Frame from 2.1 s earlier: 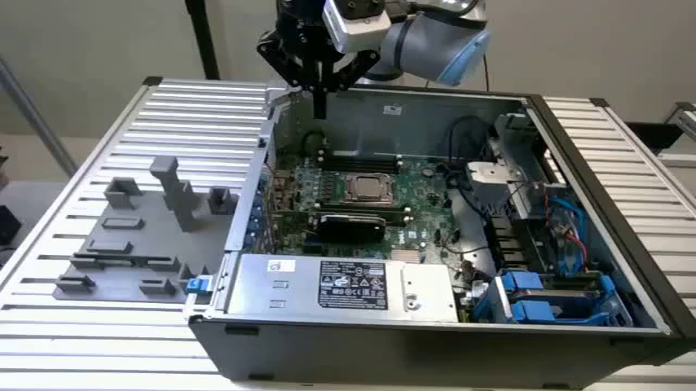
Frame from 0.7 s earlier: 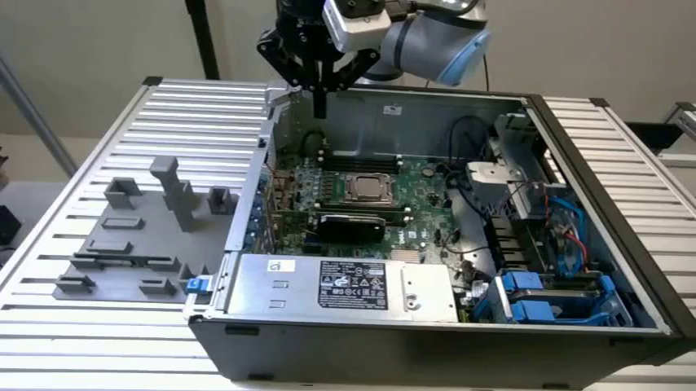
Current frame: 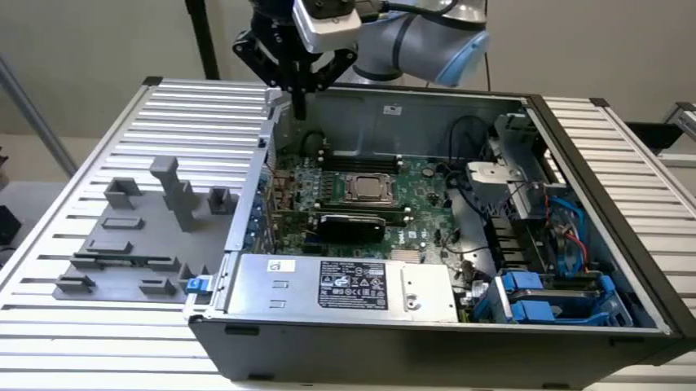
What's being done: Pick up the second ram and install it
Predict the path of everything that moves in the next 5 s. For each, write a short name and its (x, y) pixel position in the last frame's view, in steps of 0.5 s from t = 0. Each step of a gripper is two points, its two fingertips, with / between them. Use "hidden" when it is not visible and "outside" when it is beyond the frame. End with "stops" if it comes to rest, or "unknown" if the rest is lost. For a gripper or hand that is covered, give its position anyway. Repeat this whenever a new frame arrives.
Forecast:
gripper: (302, 116)/(302, 116) (283, 118)/(283, 118) (263, 120)/(263, 120) (243, 122)/(243, 122) (223, 124)/(223, 124) (203, 127)/(203, 127) (184, 131)/(184, 131) (165, 135)/(165, 135) (147, 139)/(147, 139) (132, 143)/(132, 143) (118, 147)/(118, 147)

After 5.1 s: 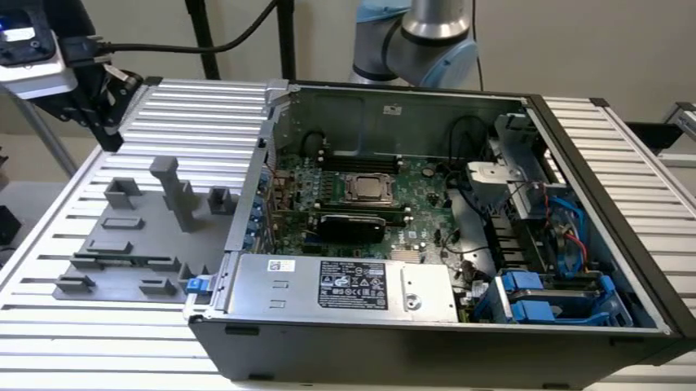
gripper: (115, 148)/(115, 148) (105, 152)/(105, 152) (98, 157)/(98, 157) (91, 164)/(91, 164) (87, 167)/(87, 167) stops

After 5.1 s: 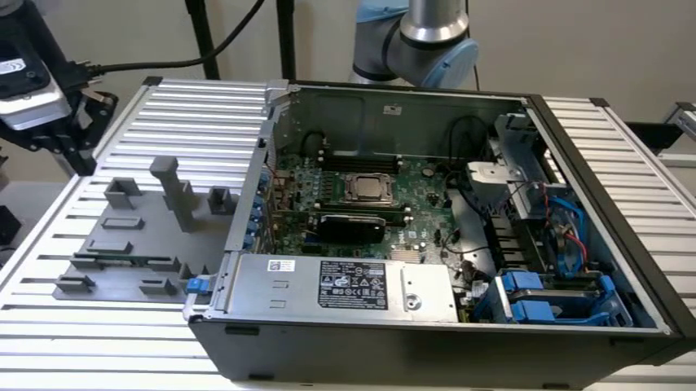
gripper: (89, 171)/(89, 171) (89, 174)/(89, 174) (91, 177)/(91, 177) (92, 180)/(92, 180) (93, 182)/(93, 182) (94, 185)/(94, 185) (94, 187)/(94, 187) (95, 189)/(95, 189) (96, 192)/(96, 192) stops

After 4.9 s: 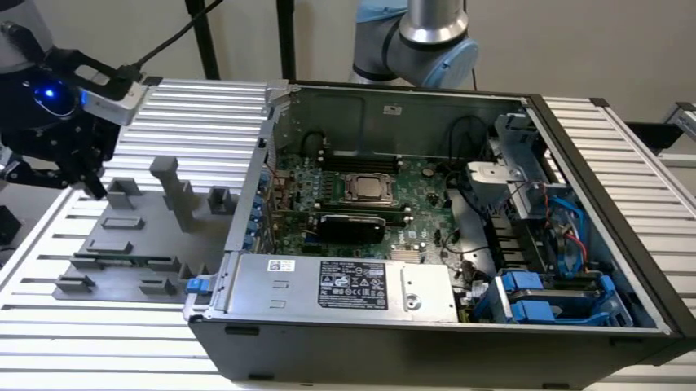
gripper: (97, 196)/(97, 196) (98, 198)/(98, 198) (98, 200)/(98, 200) (98, 202)/(98, 202) (98, 203)/(98, 203) (99, 205)/(99, 205) (100, 208)/(100, 208) (102, 212)/(102, 212) (107, 212)/(102, 221) (118, 191)/(90, 243) (120, 194)/(91, 245)

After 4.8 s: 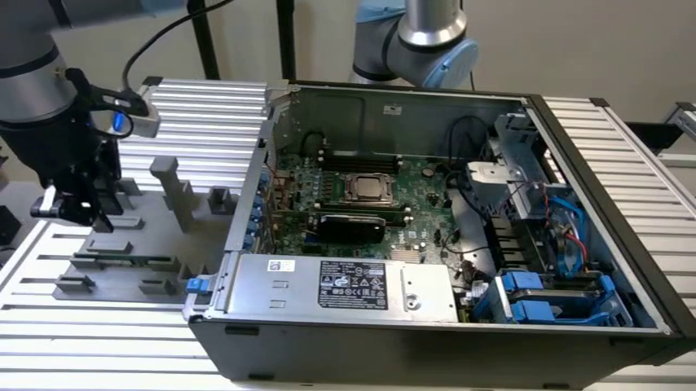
gripper: (119, 193)/(90, 244) (122, 197)/(92, 247) (125, 201)/(94, 252) (127, 206)/(97, 257) (129, 212)/(99, 263) (131, 218)/(101, 269) (132, 223)/(103, 274) (135, 225)/(106, 276) (136, 227)/(108, 278) stops

